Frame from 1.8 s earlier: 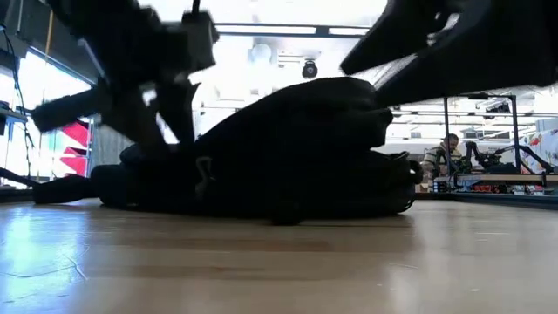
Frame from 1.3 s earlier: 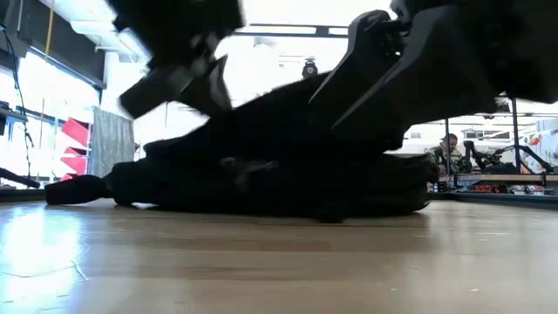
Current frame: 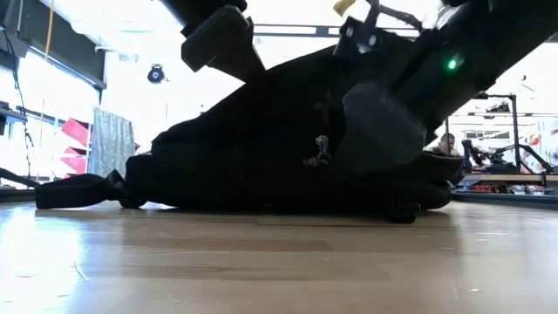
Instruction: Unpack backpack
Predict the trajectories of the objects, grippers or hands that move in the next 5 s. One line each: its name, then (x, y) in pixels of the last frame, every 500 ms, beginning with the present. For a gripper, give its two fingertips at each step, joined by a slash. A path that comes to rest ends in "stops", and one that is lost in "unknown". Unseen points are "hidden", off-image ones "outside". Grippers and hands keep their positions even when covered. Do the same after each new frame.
black backpack: (289, 145) (266, 147) (260, 153) (248, 163) (244, 165) (244, 165) (246, 163) (249, 159) (251, 158) (252, 157) (256, 151)
robot's left gripper: (274, 84)/(274, 84) (274, 80)/(274, 80) (228, 111)/(228, 111) (192, 142)/(192, 142) (184, 98)/(178, 108) (201, 58)/(195, 65) (259, 87)/(254, 96) (315, 136)/(306, 163) (326, 116)/(326, 142) (301, 141)/(300, 143) (210, 141)/(210, 141)
robot's right gripper: (323, 176)/(337, 166) (326, 185)/(328, 184) (381, 152)/(381, 152) (441, 156)/(441, 156) (380, 141)/(380, 141) (344, 166)/(357, 161) (331, 174)/(338, 172) (355, 152)/(355, 152) (341, 141)/(341, 141) (352, 131)/(352, 131) (404, 146)/(404, 146)

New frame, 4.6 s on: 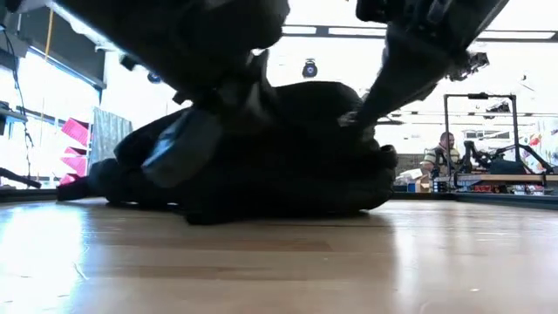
black backpack: (253, 157) (255, 150) (264, 149) (283, 154) (283, 157) (264, 158) (238, 151) (234, 149) (240, 150) (256, 152) (256, 152)
robot's left gripper: (287, 144)/(286, 145) (194, 137)/(194, 137) (155, 92)/(148, 102) (253, 24)/(246, 27) (305, 123)/(304, 144) (234, 137)/(234, 138) (176, 113)/(176, 113) (183, 108)/(183, 108) (174, 123)/(174, 123) (188, 127)/(188, 127) (195, 122)/(195, 122)
robot's right gripper: (367, 124)/(367, 124) (400, 144)/(400, 144) (372, 118)/(372, 118) (350, 92)/(350, 92) (359, 78)/(359, 78) (396, 117)/(396, 117) (378, 89)/(378, 89) (339, 114)/(334, 108) (393, 146)/(374, 141) (332, 93)/(324, 90) (299, 143)/(297, 137)

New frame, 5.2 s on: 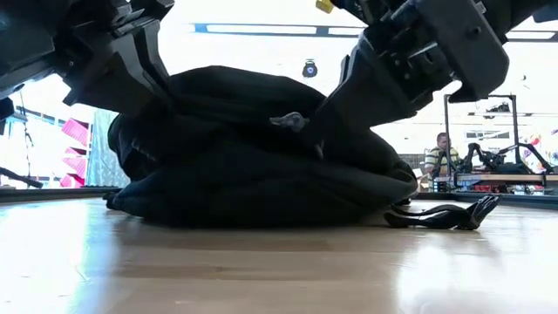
black backpack: (255, 152) (216, 145) (157, 141) (157, 141) (157, 141) (151, 141) (122, 140) (126, 141) (166, 113) (181, 117) (143, 120)
robot's left gripper: (194, 122)/(194, 122) (131, 112)/(131, 112) (74, 94)/(74, 94) (79, 95)/(79, 95) (79, 95)/(79, 95) (69, 100)/(69, 100) (5, 99)/(5, 99) (9, 97)/(9, 97) (136, 37)/(136, 37) (169, 8)/(169, 8) (88, 41)/(88, 41)
robot's right gripper: (298, 140)/(298, 139) (368, 137)/(368, 137) (413, 156)/(413, 156) (315, 99)/(315, 99) (302, 130)/(302, 131) (317, 146)/(317, 146) (337, 162)/(337, 162) (348, 162)/(348, 162) (379, 177)/(378, 175) (383, 142)/(379, 128) (340, 147)/(337, 150)

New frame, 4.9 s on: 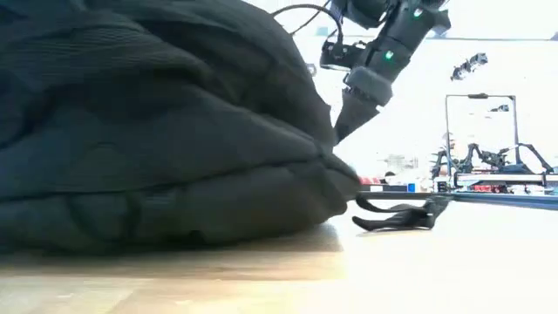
black backpack: (144, 120) (139, 120) (139, 120) (213, 141) (262, 159) (275, 170) (288, 173) (301, 175) stops
robot's left gripper: (99, 31)/(99, 31) (96, 58)/(96, 58) (87, 58)/(87, 58) (142, 85)/(142, 85) (160, 108)/(160, 113) (154, 88)/(157, 97) (183, 143)/(185, 149) (193, 129)/(196, 132) (151, 68)/(151, 65) (104, 54)/(102, 49) (182, 64)/(183, 63)
robot's right gripper: (330, 143)/(331, 140) (416, 150)/(397, 163) (269, 119)/(276, 125) (359, 214)/(361, 210) (390, 164)/(392, 157) (388, 138)/(389, 136) (364, 185)/(368, 180) (369, 141)/(374, 137) (418, 61)/(421, 63) (479, 77)/(479, 79) (438, 94)/(434, 102)

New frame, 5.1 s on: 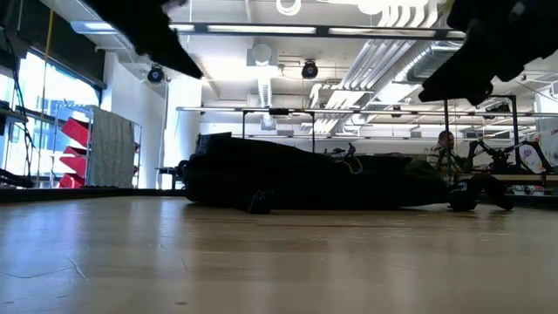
black backpack: (301, 175) (314, 177) (327, 170) (324, 163) (314, 152) (336, 150) stops
robot's left gripper: (202, 75)/(203, 75) (228, 172)/(228, 172) (270, 76)/(270, 76) (235, 154)/(235, 154) (200, 161)/(200, 161) (200, 139)/(200, 139) (180, 33)/(180, 33) (154, 27)/(154, 27) (178, 74)/(178, 74) (169, 80)/(169, 80) (164, 84)/(164, 84)
robot's right gripper: (425, 89)/(421, 98) (416, 111)/(414, 118) (422, 120)/(426, 124) (451, 185)/(452, 185) (399, 196)/(399, 196) (399, 175)/(399, 175) (403, 88)/(403, 88) (451, 78)/(451, 78) (432, 77)/(432, 77) (422, 108)/(422, 108) (425, 105)/(425, 105)

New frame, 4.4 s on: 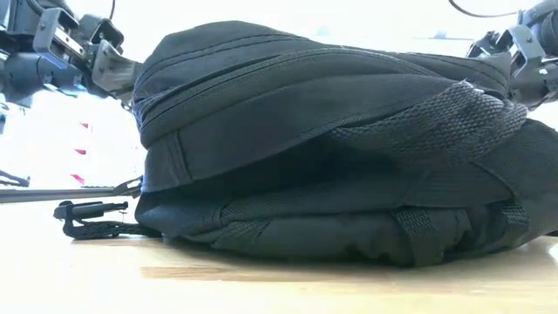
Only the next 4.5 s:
robot's left gripper: (167, 75)/(167, 75) (168, 92)/(168, 92) (135, 38)/(135, 38) (126, 11)/(126, 11) (137, 37)/(137, 37) (152, 85)/(152, 85) stops
robot's right gripper: (421, 104)/(421, 104) (423, 109)/(423, 109) (436, 70)/(436, 70) (434, 78)/(434, 78) (434, 80)/(434, 80) (430, 116)/(430, 116) (425, 94)/(425, 94) (426, 98)/(426, 98) stops

